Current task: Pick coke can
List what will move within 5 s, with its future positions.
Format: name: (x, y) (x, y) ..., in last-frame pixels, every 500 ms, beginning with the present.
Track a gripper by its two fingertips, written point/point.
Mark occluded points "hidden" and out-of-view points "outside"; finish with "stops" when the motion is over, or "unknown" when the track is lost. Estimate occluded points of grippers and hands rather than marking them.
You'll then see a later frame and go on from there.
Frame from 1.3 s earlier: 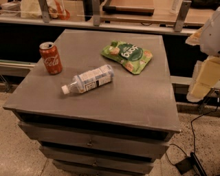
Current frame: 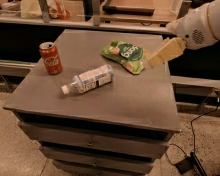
robot gripper with yellow fingers: (146, 66)/(167, 27) (138, 55)/(164, 20) (130, 53)/(157, 21) (106, 54)/(134, 23) (81, 56)/(110, 25) (63, 56)/(94, 27) (60, 54)/(91, 28) (51, 60)/(78, 34) (47, 64)/(73, 37) (47, 65)/(71, 38) (45, 64)/(68, 37)

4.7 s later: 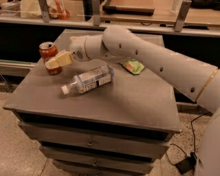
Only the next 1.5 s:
red coke can: (51, 58) (51, 58) (52, 56) (52, 51)
robot gripper with yellow fingers: (46, 65)/(70, 38) (45, 63)/(65, 40) (45, 59)/(53, 46) (44, 54)/(52, 43)

